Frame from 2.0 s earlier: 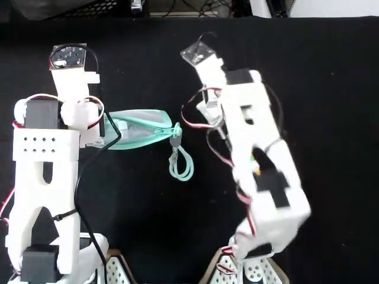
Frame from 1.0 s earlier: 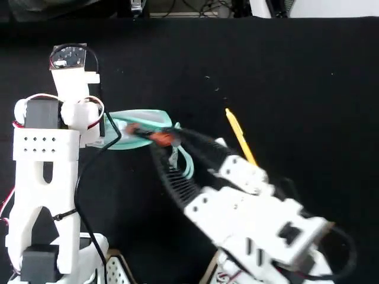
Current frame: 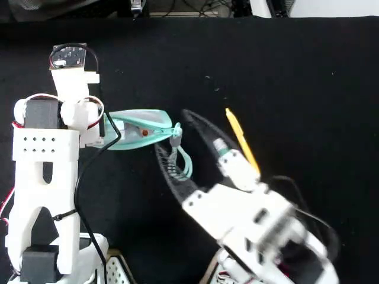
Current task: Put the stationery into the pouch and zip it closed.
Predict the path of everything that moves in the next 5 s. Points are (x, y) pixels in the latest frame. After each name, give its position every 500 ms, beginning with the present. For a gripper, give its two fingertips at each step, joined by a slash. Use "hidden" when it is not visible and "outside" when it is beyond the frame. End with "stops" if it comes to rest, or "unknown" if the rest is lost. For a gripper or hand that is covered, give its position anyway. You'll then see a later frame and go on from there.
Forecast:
green and white glue stick: (228, 160) (228, 160) (228, 160) (227, 160) (225, 163) hidden (165, 130) (152, 126) (139, 122) (133, 122) (134, 125)
right gripper: (156, 144)/(183, 111) (199, 143)/(228, 122) (214, 147)/(241, 134) (211, 153)/(233, 144) (214, 148)/(226, 141) (202, 124)/(216, 115) (146, 122)/(159, 106) (134, 119)/(146, 104) (122, 116)/(134, 103) (145, 113)/(157, 101) (191, 108)/(204, 100)

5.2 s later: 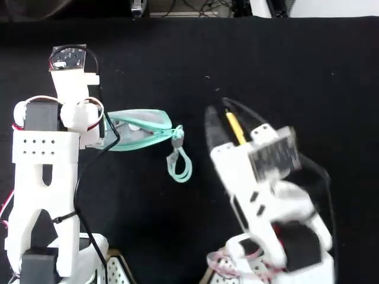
yellow pen: (243, 143) (243, 143) hidden (243, 143) (240, 142) (225, 139) (198, 136) (168, 133) (142, 130) (135, 130) (128, 130)
right gripper: (210, 106)/(223, 99) (223, 121)/(241, 115) (226, 127)/(243, 122) (227, 123)/(241, 120) (231, 117)/(238, 115) (217, 104)/(224, 102) (193, 109)/(201, 103) (166, 119)/(176, 109) (146, 128)/(158, 115) (155, 135)/(169, 122) (163, 142)/(180, 130)

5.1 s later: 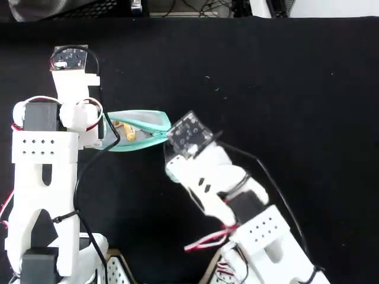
right gripper: (165, 144)/(182, 131) (176, 146)/(187, 134) (182, 149)/(189, 136) (172, 156)/(184, 139) (162, 162)/(178, 141) (160, 156)/(175, 138) (167, 154)/(182, 135) (167, 153)/(182, 134) (163, 155)/(173, 143) (162, 152)/(169, 144) (162, 148)/(168, 142)

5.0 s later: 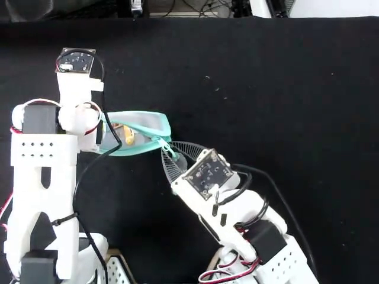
teal mesh zipper pouch: (133, 133) (133, 129) (129, 114) (116, 118) (115, 120) (122, 111) (121, 111) (125, 110) (121, 109) (125, 110) (129, 111)
green and white glue stick: (134, 130) (136, 127) hidden (113, 151) (115, 145) (119, 136) (117, 137) hidden hidden hidden hidden
yellow pen: (127, 133) (126, 128) hidden (92, 140) (101, 125) (113, 105) (114, 104) (121, 101) (119, 99) (118, 99) hidden
left gripper: (94, 138)/(91, 138) (94, 134)/(90, 134) (95, 111)/(91, 111) (95, 89)/(76, 87) (101, 102)/(73, 100) (116, 135)/(88, 132) (144, 155)/(111, 143) (137, 140)/(113, 124) (131, 128)/(109, 115) (128, 126)/(112, 119) (126, 132)/(118, 128)
right gripper: (162, 148)/(168, 142) (163, 142)/(170, 136) (157, 116)/(163, 109) (149, 102)/(156, 95) (141, 108)/(147, 100) (131, 115)/(138, 108) (130, 114)/(136, 108) (133, 117)/(139, 110) (132, 118)/(138, 111) (131, 118)/(137, 111) (142, 108)/(148, 100)

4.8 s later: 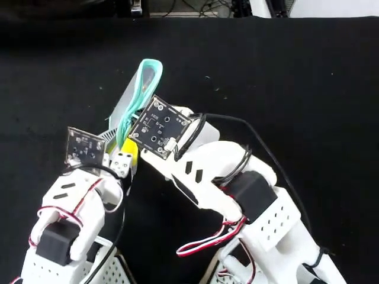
teal mesh zipper pouch: (132, 111) (126, 111) (126, 111) (124, 111) (123, 111) (124, 111) (123, 111) (124, 111) (128, 112) (133, 112) (137, 115)
left gripper: (129, 134)/(121, 128) (122, 130)/(114, 128) (122, 130)/(114, 128) (120, 129)/(112, 127) (120, 129)/(112, 127) (121, 128)/(113, 127) (120, 128)/(112, 127) (120, 129)/(113, 128) (126, 134)/(118, 131) (130, 135)/(122, 134) (134, 139)/(126, 137)
right gripper: (133, 117)/(139, 110) (154, 95)/(161, 85) (133, 113)/(147, 92) (120, 111)/(136, 92) (121, 106)/(130, 96) (123, 102)/(130, 95) (126, 99)/(140, 85) (121, 109)/(139, 90) (121, 112)/(140, 91) (132, 107)/(144, 93) (149, 93)/(158, 83)

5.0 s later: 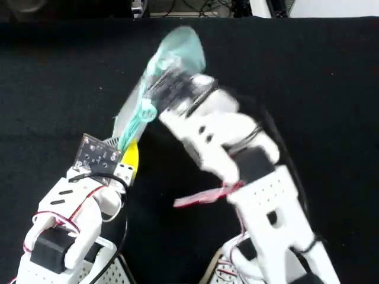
left gripper: (134, 139)/(126, 137) (134, 139)/(126, 137) (133, 139)/(124, 137) (131, 138)/(122, 136) (129, 137)/(120, 135) (127, 136)/(118, 133) (125, 135)/(116, 132) stops
right gripper: (149, 93)/(158, 83) (162, 90)/(170, 78) (155, 92)/(165, 80) (143, 95)/(155, 84) (138, 107)/(153, 92) (138, 126)/(156, 103) (137, 145)/(160, 114) (137, 141)/(156, 116) (138, 132)/(151, 115) (139, 122)/(146, 114) (139, 120)/(154, 102)

